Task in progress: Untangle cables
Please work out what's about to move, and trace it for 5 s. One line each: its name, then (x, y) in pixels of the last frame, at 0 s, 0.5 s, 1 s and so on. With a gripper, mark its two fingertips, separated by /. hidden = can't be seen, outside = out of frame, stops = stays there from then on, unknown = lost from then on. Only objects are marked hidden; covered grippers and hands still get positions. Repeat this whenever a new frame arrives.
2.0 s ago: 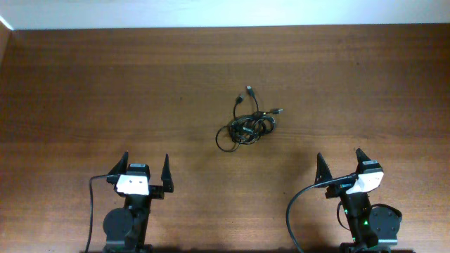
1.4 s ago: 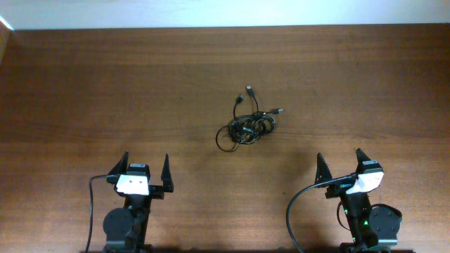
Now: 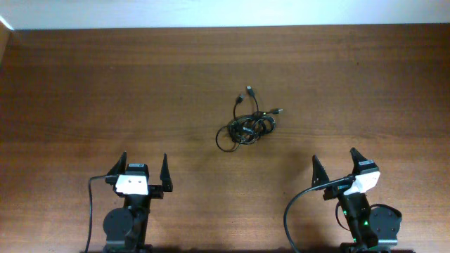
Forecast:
thick black cable: (250, 124) (250, 124) (250, 124) (250, 124) (249, 124) (259, 113) (259, 96) (258, 109) (262, 142) (264, 165) (255, 149)
black USB cable: (248, 125) (248, 125) (248, 125) (248, 125) (248, 126) (260, 115) (262, 99) (261, 112) (265, 145) (266, 167) (256, 151)
thin black cable: (244, 131) (244, 131) (244, 131) (244, 131) (243, 133) (263, 124) (274, 115) (283, 127) (298, 151) (308, 168) (299, 155)
robot's left gripper: (123, 153)/(162, 154) (124, 153)/(163, 155) (128, 118)/(168, 125) (196, 107)/(215, 108) (232, 130)/(237, 139) (245, 94)/(245, 94) (266, 88)/(266, 88) (181, 87)/(181, 87) (180, 97)/(210, 101) (262, 134)/(275, 144) (243, 133)/(256, 137)
robot's right gripper: (315, 157)/(350, 150) (311, 158)/(345, 145) (308, 144)/(339, 135) (298, 131)/(325, 129) (298, 131)/(325, 129) (302, 122)/(321, 128) (278, 126)/(288, 132) (338, 139)/(338, 139) (319, 130)/(320, 130) (342, 116)/(372, 135) (342, 118)/(372, 136)

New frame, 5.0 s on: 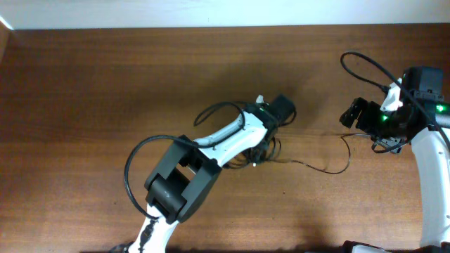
thick black cable: (255, 149) (247, 139) (247, 124) (260, 103) (252, 104) (239, 97) (241, 122) (245, 122) (251, 118) (257, 100) (261, 81)
black USB cable: (256, 151) (249, 140) (250, 128) (263, 112) (257, 112) (274, 105) (271, 131) (265, 127) (266, 122) (272, 103) (277, 82)
thin black cable: (299, 155) (292, 147) (288, 137) (287, 125) (276, 119) (278, 112) (284, 132) (283, 122) (285, 113) (288, 97) (291, 79)
robot's left gripper: (243, 133)/(256, 137) (240, 105)/(251, 116) (231, 115)/(235, 117) (252, 79)/(252, 79) (253, 81)/(253, 81) (188, 73)/(188, 73) (197, 100)/(222, 100) (241, 111)/(249, 111) (249, 112)/(256, 112) (261, 65)/(261, 65) (277, 82)/(277, 82)
robot's right gripper: (342, 118)/(372, 136) (342, 118)/(372, 136) (341, 120)/(372, 138) (281, 90)/(302, 94) (268, 107)/(276, 104) (332, 103)/(332, 103) (306, 125)/(330, 133) (324, 113)/(352, 126) (326, 117)/(355, 130) (294, 100)/(313, 108) (283, 84)/(287, 87)

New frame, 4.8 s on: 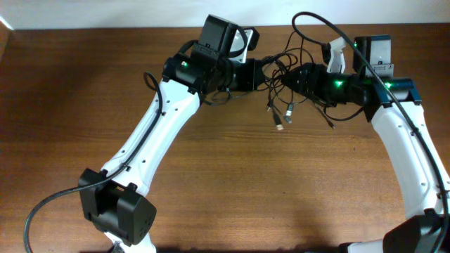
thick black cable: (266, 82) (255, 80) (253, 93) (249, 106) (238, 121) (227, 137) (217, 148) (216, 144) (221, 133) (228, 130) (235, 127)
black USB cable: (281, 83) (270, 80) (292, 97) (308, 115) (300, 132) (292, 149) (286, 163) (283, 147) (270, 90) (283, 100) (297, 110)
thin black cable: (295, 79) (285, 79) (302, 99) (314, 118) (310, 130) (307, 142) (304, 152) (298, 142) (266, 103) (268, 109) (270, 115)
robot's left gripper: (264, 75)/(264, 75) (262, 72)/(262, 72) (283, 84)/(283, 84) (180, 70)/(180, 70) (129, 74)/(129, 74) (154, 59)/(185, 65) (263, 151)/(280, 165) (284, 138)/(284, 138) (272, 27)/(272, 27) outside (177, 13)/(177, 13)
robot's right gripper: (283, 80)/(297, 89) (286, 78)/(294, 87) (272, 76)/(276, 79) (341, 112)/(342, 112) (316, 122)/(320, 124) (313, 110)/(342, 122) (362, 108)/(388, 128) (358, 110)/(384, 129) (296, 88)/(317, 99) (266, 87)/(281, 92) (303, 88)/(303, 88)

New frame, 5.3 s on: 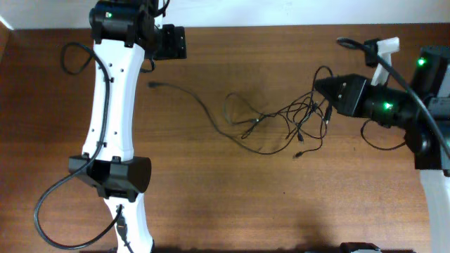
thick black cable: (239, 125) (232, 114) (237, 109) (241, 104) (188, 84) (114, 58) (37, 126) (29, 152) (43, 173) stops
black USB cable: (304, 115) (290, 108) (297, 104) (304, 100) (280, 93) (246, 85) stops
thin black cable: (271, 118) (272, 125) (279, 129) (286, 133) (275, 122) (257, 106) stops
robot's left gripper: (145, 50)/(179, 46) (256, 109)/(271, 122) (304, 89)/(320, 111) (320, 96)/(321, 96) outside outside outside (11, 173)/(16, 164) outside (202, 31)/(232, 39) (223, 74)/(233, 82)
robot's right gripper: (316, 85)/(316, 85) (337, 61)/(337, 61) (364, 41)/(364, 41) (360, 42)/(360, 43) (376, 58)/(376, 58) (319, 66)/(348, 80) (321, 71)/(351, 85) (323, 77)/(354, 90) (324, 78)/(356, 90) stops

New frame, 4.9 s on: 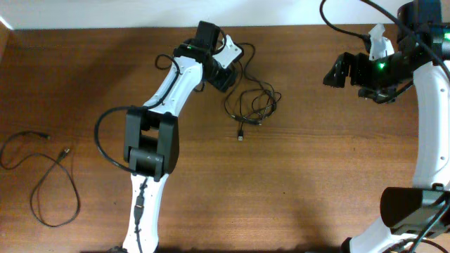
black USB cable: (243, 84) (244, 83) (212, 65) (161, 68) (89, 80) (54, 104) stops
thin black cable: (256, 105) (253, 104) (229, 100) (232, 122) (233, 122) (234, 122) (235, 122) (235, 122) (237, 121) (210, 92) (124, 61)
robot's left gripper: (220, 70)/(234, 80) (221, 54)/(221, 54) outside outside outside (33, 104)/(46, 93) (13, 69)/(52, 38) (220, 118)/(247, 102) (237, 137)/(256, 125) (236, 100)/(236, 100) outside
robot's right gripper: (325, 81)/(357, 92) (325, 81)/(358, 93) (322, 79)/(353, 90) (295, 80)/(323, 88) (295, 80)/(323, 89) (298, 87)/(327, 96) (298, 87)/(328, 95) (305, 88)/(337, 94) stops

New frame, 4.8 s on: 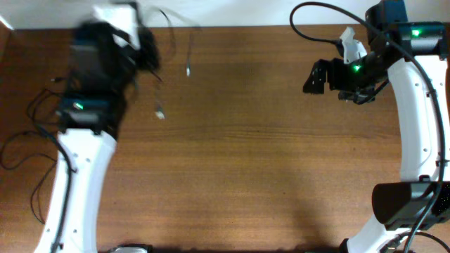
thin black cable: (169, 53) (58, 74) (64, 80) stops
robot's left gripper: (144, 25)/(144, 25) (38, 73)/(38, 73) (21, 68)/(51, 50) (50, 47)/(95, 39) (56, 56)/(99, 46) (56, 56)/(99, 46) (57, 56)/(100, 46) (57, 55)/(100, 46) (57, 55)/(100, 46) (86, 77)/(133, 83) (124, 149)/(164, 154)
robot's right gripper: (305, 89)/(337, 96) (303, 93)/(336, 100) (298, 94)/(330, 100) (320, 107)/(360, 109) (323, 109)/(363, 110) (323, 108)/(363, 111) (332, 89)/(379, 76) (322, 151)/(362, 144) (319, 156)/(356, 149) stops

